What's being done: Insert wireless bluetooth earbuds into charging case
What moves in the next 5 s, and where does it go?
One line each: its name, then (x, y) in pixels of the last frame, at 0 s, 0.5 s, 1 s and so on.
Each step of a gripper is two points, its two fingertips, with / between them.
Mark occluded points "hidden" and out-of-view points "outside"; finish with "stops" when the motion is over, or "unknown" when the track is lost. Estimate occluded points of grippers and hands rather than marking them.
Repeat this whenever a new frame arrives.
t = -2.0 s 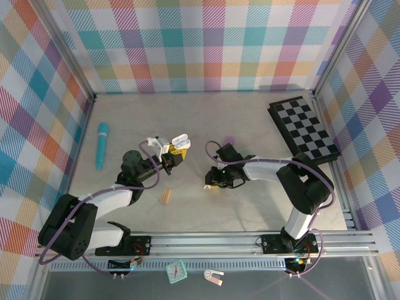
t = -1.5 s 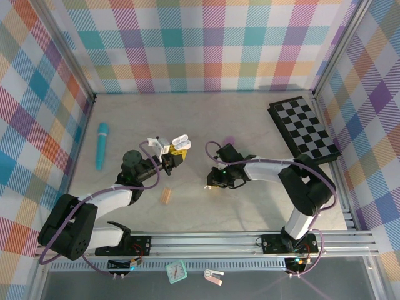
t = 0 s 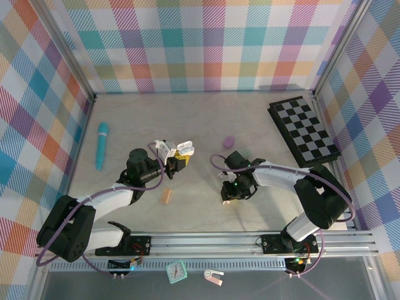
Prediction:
white charging case: (186, 148) (186, 148) (186, 148) (186, 148) (186, 146) (186, 146) (192, 152) (204, 159) (211, 158) (217, 157) (218, 155)
white earbud: (226, 202) (226, 204) (224, 206) (223, 208) (221, 209) (223, 208) (227, 181) hidden hidden (219, 154) (218, 154)
robot's left gripper: (187, 153)/(189, 156) (187, 153)/(189, 156) (187, 153)/(189, 155) (187, 152)/(189, 155) (188, 151)/(190, 154) (188, 151)/(190, 154) (193, 157)/(195, 160) (205, 164)/(207, 167) (216, 164)/(217, 166) (221, 162)/(222, 164) (221, 161)/(223, 164)
robot's right gripper: (225, 198)/(230, 198) (224, 200)/(228, 200) (222, 202)/(227, 202) (222, 205)/(227, 205) (221, 206)/(225, 206) (224, 204)/(227, 204) (230, 177)/(233, 176) (232, 154)/(234, 153) (226, 150)/(229, 148) (221, 151)/(224, 149) (220, 151)/(222, 149)

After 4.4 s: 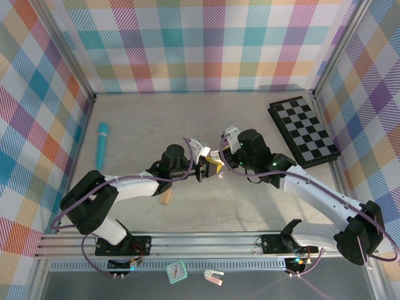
white charging case: (217, 157) (218, 155) (219, 154) (219, 155) (214, 159) (207, 160) (204, 160) (204, 162) stops
white earbud: (219, 154) (218, 154) (217, 154) (216, 156) (211, 161) (204, 162) (201, 162) (201, 164) stops
robot's left gripper: (220, 163)/(222, 165) (221, 162)/(223, 164) (222, 160)/(224, 162) (222, 159)/(224, 162) (214, 164)/(216, 168) (207, 163)/(209, 167) (204, 163)/(206, 167) (204, 165)/(205, 169) stops
robot's right gripper: (222, 151)/(225, 149) (220, 151)/(223, 149) (219, 153)/(221, 151) (219, 154)/(226, 149) (234, 147)/(247, 143) (231, 159)/(243, 159) (213, 164)/(223, 164) (214, 172)/(223, 171) (215, 177)/(224, 176) (210, 173)/(218, 170) (212, 181)/(219, 178)

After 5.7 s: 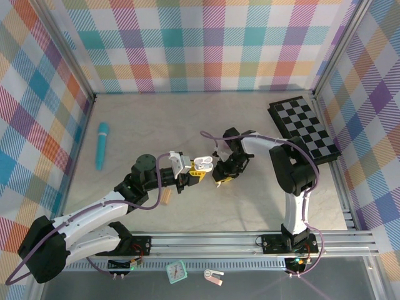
white earbud: (219, 184) (218, 184) (218, 184) (218, 183) (223, 173) (221, 164) (215, 163) (212, 165) (210, 167) hidden hidden
robot's right gripper: (216, 182)/(222, 181) (218, 182)/(222, 182) (217, 182)/(220, 182) (217, 183)/(220, 182) (225, 171)/(228, 170) (225, 155)/(228, 153) (218, 158)/(221, 155) (215, 161)/(218, 158) (213, 164)/(216, 161) (211, 168)/(215, 163) (212, 167)/(216, 163)

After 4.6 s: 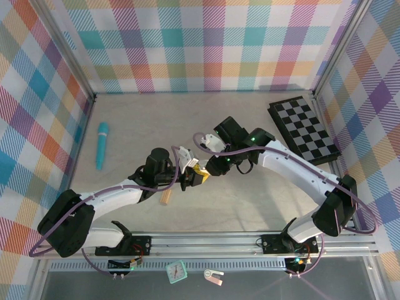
robot's right gripper: (210, 169)/(214, 164) (212, 167)/(216, 162) (213, 166)/(215, 163) (212, 169)/(214, 166) (213, 169)/(216, 162) (211, 158)/(222, 149) (207, 156)/(219, 150) (215, 160)/(226, 151) (220, 174)/(222, 155) (213, 175)/(212, 162) (211, 173)/(211, 165)

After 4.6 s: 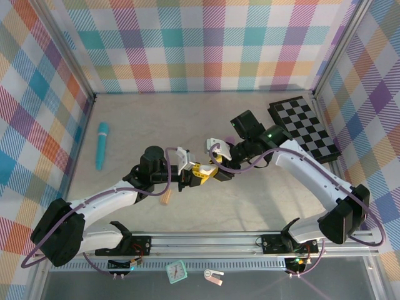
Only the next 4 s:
white charging case: (207, 170) (207, 170) (208, 161) stops
robot's left gripper: (208, 172)/(208, 175) (207, 170)/(208, 174) (200, 161)/(205, 177) (186, 158)/(199, 177) (183, 158)/(197, 176) (169, 149)/(188, 164) (134, 148)/(156, 152) (130, 151)/(151, 153) (130, 144)/(151, 145)
robot's right gripper: (212, 176)/(212, 163) (211, 172)/(211, 166) (211, 164)/(212, 160) (211, 156)/(213, 154) (206, 159)/(209, 158) (213, 153)/(227, 147) (255, 148)/(277, 144) (266, 144)/(288, 144) (266, 145)/(287, 145)

